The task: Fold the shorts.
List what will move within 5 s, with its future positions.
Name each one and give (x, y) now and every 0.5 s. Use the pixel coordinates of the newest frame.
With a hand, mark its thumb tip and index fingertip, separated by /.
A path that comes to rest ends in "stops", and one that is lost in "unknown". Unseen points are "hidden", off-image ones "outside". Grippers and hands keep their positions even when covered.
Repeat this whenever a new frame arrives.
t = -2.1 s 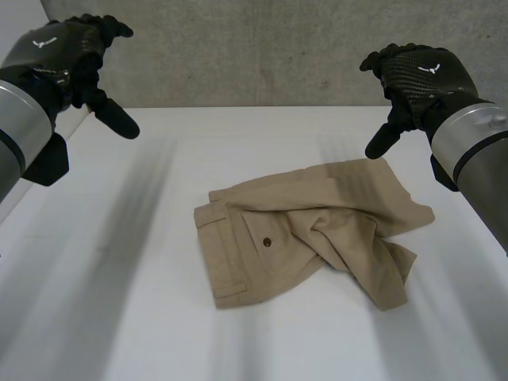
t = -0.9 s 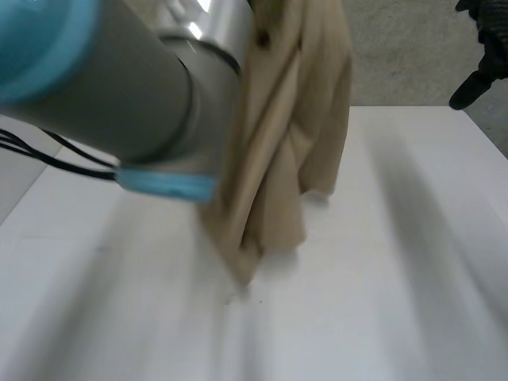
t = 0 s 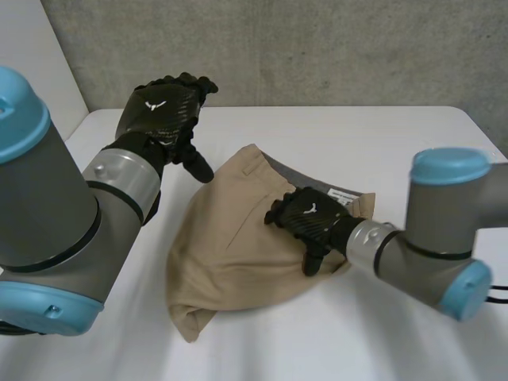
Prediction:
khaki shorts: (254, 237) (292, 226) (330, 216) (353, 210) (353, 210) (353, 210) (330, 198) (313, 192) (311, 197) (311, 200) (317, 205)
left robot hand: (209, 178)/(215, 90) (179, 162)/(182, 71) (148, 145)/(148, 53) (134, 143)/(133, 51) (144, 162)/(145, 75) (165, 181)/(169, 98) (220, 250)/(223, 175) (255, 285)/(257, 229) (245, 244)/(248, 233) (229, 237)/(227, 201) (270, 241)/(263, 202)
right robot hand: (309, 271)/(268, 221) (362, 209)/(337, 145) (414, 148)/(407, 69) (436, 121)/(429, 40) (410, 147)/(381, 83) (374, 176)/(362, 162) (333, 139)/(314, 110) (304, 119)/(280, 79) (302, 136)/(278, 91) (318, 149)/(295, 104) (327, 165)/(302, 120)

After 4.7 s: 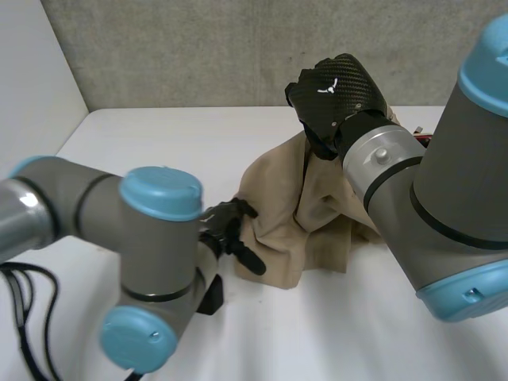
khaki shorts: (314, 202) (319, 208) (256, 194) (266, 229) (266, 240) (265, 238) (265, 232) (274, 225) (275, 215) (279, 129) (273, 63)
left robot hand: (261, 270)/(256, 215) (275, 221)/(268, 193) (179, 128)/(173, 116) (194, 225)/(205, 180) (145, 257)/(152, 201) (140, 278)/(149, 226) (152, 297)/(162, 241) (173, 268)/(178, 237) (168, 216)/(175, 197) outside (164, 44)/(168, 24)
right robot hand: (319, 154)/(295, 109) (332, 173)/(307, 127) (366, 165)/(349, 137) (348, 228)/(322, 183) (361, 247)/(327, 196) (337, 278)/(313, 240) (329, 264)/(313, 231) (345, 214)/(333, 181) (378, 187)/(357, 156) outside (362, 56)/(352, 25)

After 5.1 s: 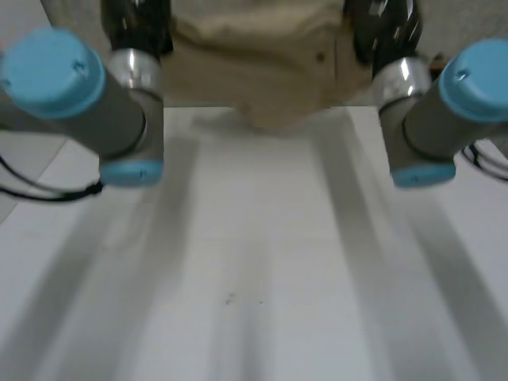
khaki shorts: (270, 60) (279, 179) (274, 201) (270, 210) (270, 209) (270, 207) (283, 226) (289, 240) stops
left robot hand: (164, 44)/(168, 24) (189, 229)/(199, 198) (171, 269)/(187, 217) (156, 290)/(174, 231) (160, 290)/(176, 242) (167, 278)/(180, 247) (164, 314)/(184, 282) (179, 291)/(200, 258) (208, 204)/(223, 179) (199, 194)/(208, 176) (194, 183)/(209, 147)
right robot hand: (362, 56)/(352, 25) (360, 225)/(341, 198) (369, 240)/(345, 202) (367, 251)/(348, 226) (367, 256)/(358, 242) (370, 257)/(364, 243) (397, 291)/(375, 267) (413, 313)/(380, 283) (409, 312)/(377, 282) (406, 310)/(375, 281) (402, 299)/(375, 268)

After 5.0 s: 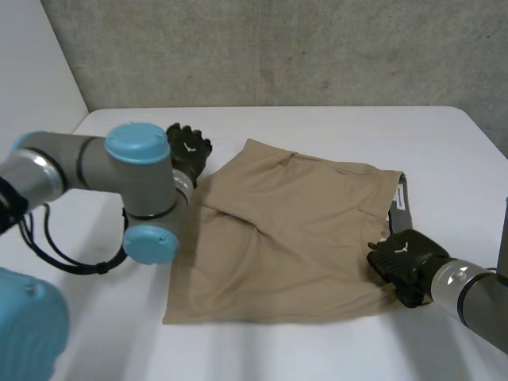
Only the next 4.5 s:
khaki shorts: (286, 238) (290, 232) (293, 224) (289, 242) (289, 254) (292, 221) (288, 214) (312, 218) (289, 229) (282, 233)
left robot hand: (194, 183)/(209, 147) (175, 317)/(196, 264) (170, 289)/(186, 247) (159, 306)/(174, 271) (179, 279)/(196, 246) (220, 178)/(234, 141) (214, 190)/(224, 131) (193, 207)/(201, 133) (180, 179)/(185, 98) (239, 235)/(245, 171)
right robot hand: (402, 299)/(375, 268) (392, 262)/(378, 242) (394, 255)/(380, 234) (412, 291)/(390, 264) (426, 292)/(398, 262) (395, 198)/(379, 161) (386, 231)/(374, 186) (431, 231)/(419, 193) (297, 246)/(262, 199) (306, 247)/(283, 194)

